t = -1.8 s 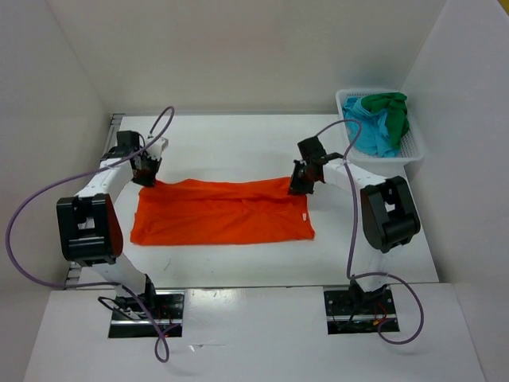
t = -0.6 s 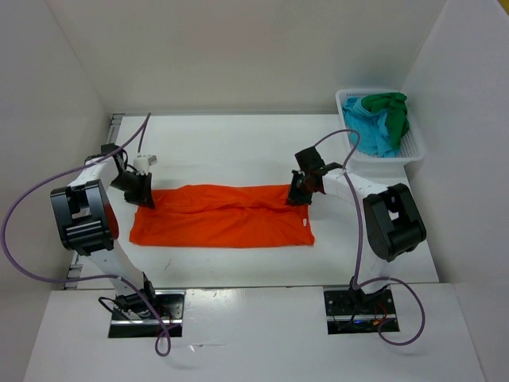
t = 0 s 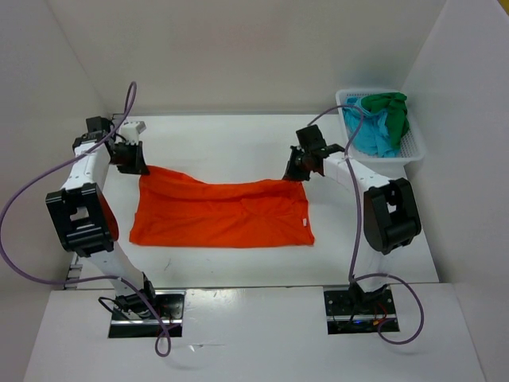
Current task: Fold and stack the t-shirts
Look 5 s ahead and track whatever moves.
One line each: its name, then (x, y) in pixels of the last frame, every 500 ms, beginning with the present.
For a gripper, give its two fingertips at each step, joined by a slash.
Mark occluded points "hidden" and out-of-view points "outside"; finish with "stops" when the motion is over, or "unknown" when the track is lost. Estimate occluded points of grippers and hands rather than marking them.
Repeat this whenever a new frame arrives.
orange t-shirt: (220, 213) (223, 217) (224, 219) (224, 219) (223, 219) (218, 211) (217, 188) (217, 185) (216, 175) (225, 171) (224, 172)
robot's left gripper: (149, 173)/(149, 173) (146, 197)/(146, 197) (143, 211)/(154, 212) (131, 190)/(148, 193) (144, 195)/(153, 197) (142, 196)/(142, 196) (127, 196)/(143, 197) (130, 196)/(149, 198) (143, 211)/(149, 213) (156, 225)/(169, 235) (141, 203)/(162, 213)
robot's right gripper: (284, 179)/(284, 179) (292, 207)/(292, 207) (288, 208)/(300, 213) (284, 198)/(299, 205) (297, 232)/(314, 245) (299, 235)/(299, 235) (292, 165)/(301, 170) (293, 174)/(306, 180) (284, 147)/(284, 147) (284, 112)/(304, 119) (234, 178)/(262, 179)

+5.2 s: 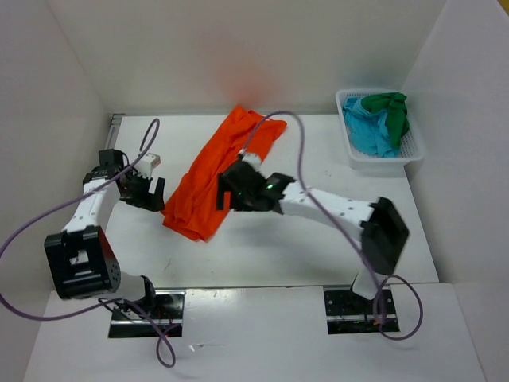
orange t-shirt: (224, 173) (224, 173) (226, 175) (232, 182) (240, 191) (240, 192) (240, 192) (240, 192) (241, 190) (243, 177) (244, 155)
robot's left gripper: (143, 201)/(164, 207) (147, 204)/(167, 207) (146, 202)/(166, 206) (162, 199)/(179, 212) (200, 217)/(195, 241) (204, 246)/(191, 258) (209, 232)/(197, 243) (209, 232)/(198, 241) (205, 236)/(205, 236) (212, 203)/(212, 203) (220, 162)/(220, 162)
robot's right gripper: (218, 205)/(245, 205) (202, 230)/(218, 232) (206, 234)/(206, 234) (253, 250)/(253, 250) (258, 247)/(272, 252) (255, 253)/(269, 257) (254, 248)/(268, 252) (254, 245)/(267, 249) (257, 249)/(257, 249) (255, 215)/(255, 215) (259, 168)/(259, 168)

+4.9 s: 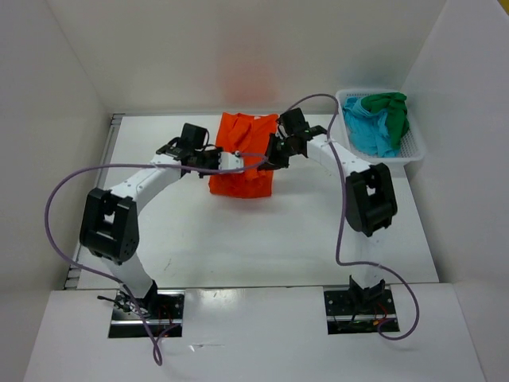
robot's left gripper: (220, 168)/(220, 168) (222, 147)/(222, 147) (213, 137)/(219, 148) (193, 139)/(207, 154) (182, 160)/(198, 171) (184, 161)/(201, 171) (185, 163)/(201, 173) (185, 166)/(201, 175) (185, 167)/(201, 177) (199, 146)/(213, 163) (213, 141)/(218, 162)
robot's right gripper: (259, 169)/(259, 169) (261, 152)/(262, 153) (267, 133)/(278, 139) (253, 162)/(253, 162) (239, 172)/(239, 172) (237, 167)/(237, 167) (232, 168)/(232, 168) (232, 171)/(232, 171) (238, 148)/(238, 148) (253, 129)/(265, 131) (263, 141)/(279, 143)

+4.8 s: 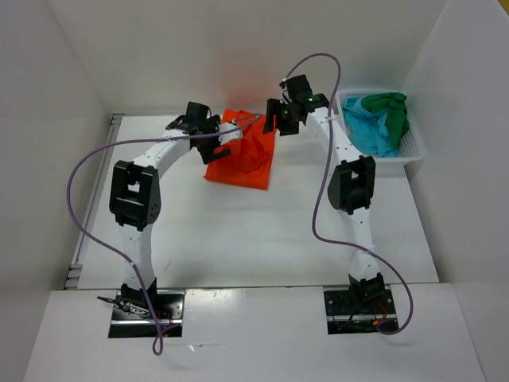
orange t-shirt: (243, 150) (243, 150) (243, 150) (243, 146) (243, 144) (243, 144) (242, 146) (240, 157) (241, 187) (244, 197) (248, 197)
robot's left gripper: (210, 136)/(217, 158) (222, 141)/(224, 154) (227, 150)/(227, 150) (225, 132)/(226, 133) (210, 130)/(227, 138) (197, 142)/(215, 150) (203, 164)/(215, 169) (212, 185)/(212, 185) (206, 213)/(206, 213) (213, 183)/(213, 183) (224, 175)/(224, 175)
robot's right gripper: (263, 133)/(278, 135) (273, 151)/(288, 154) (276, 163)/(290, 167) (275, 173)/(289, 178) (265, 170)/(279, 175) (251, 175)/(264, 183) (250, 179)/(259, 185) (259, 197)/(259, 197) (262, 227)/(262, 227) (270, 216)/(270, 216) (278, 205)/(278, 205)

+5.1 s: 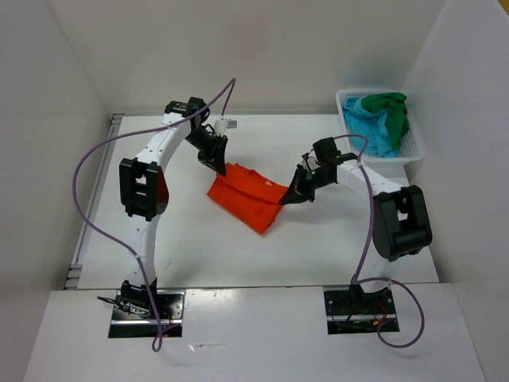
orange t-shirt: (249, 197) (253, 190) (256, 184) (256, 184) (256, 184) (256, 184) (256, 184) (259, 185) (217, 166) (174, 146) (144, 136)
robot's left gripper: (224, 175)/(225, 175) (223, 158)/(226, 159) (217, 147)/(228, 150) (241, 152)/(250, 158) (224, 165)/(236, 170) (204, 136)/(224, 144) (212, 177)/(230, 183) (230, 188)/(230, 188) (201, 171)/(201, 171) (145, 147)/(145, 147) (114, 138)/(114, 138)
robot's right gripper: (281, 202)/(281, 202) (287, 183)/(291, 187) (294, 161)/(297, 164) (285, 171)/(285, 171) (285, 167)/(285, 167) (281, 142)/(297, 149) (290, 166)/(308, 173) (296, 158)/(313, 165) (301, 156)/(318, 164) (304, 148)/(322, 155) (308, 146)/(328, 152)

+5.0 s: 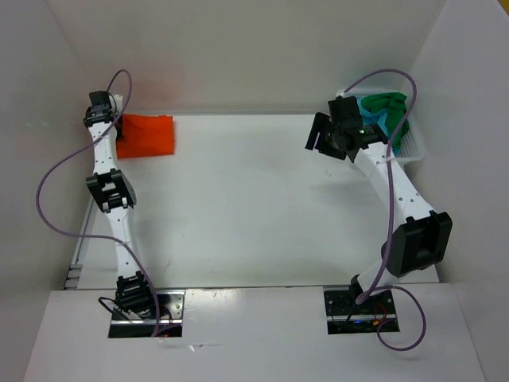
orange t-shirt: (143, 136) (138, 137) (138, 137) (138, 137) (131, 134) (126, 132) stops
green t-shirt: (391, 114) (391, 114) (391, 114) (391, 114) (391, 114) (391, 114) (390, 113) (389, 113) (382, 108) (383, 114) (392, 118)
robot's left gripper: (114, 138)/(114, 138) (106, 138)/(111, 138) (90, 123)/(115, 126) (123, 129)/(145, 133) (122, 138)/(144, 141) (113, 134)/(135, 138) (119, 117)/(142, 122) (125, 116)/(147, 121) (126, 102)/(150, 109) (126, 90)/(151, 98) (129, 80)/(155, 91)
robot's right gripper: (308, 146)/(328, 152) (310, 145)/(331, 151) (343, 110)/(369, 122) (370, 114)/(391, 127) (386, 112)/(405, 126) (390, 118)/(409, 132) (387, 131)/(397, 139) (391, 146)/(391, 146) (386, 93)/(386, 93) (411, 76)/(411, 76) (431, 54)/(431, 54)

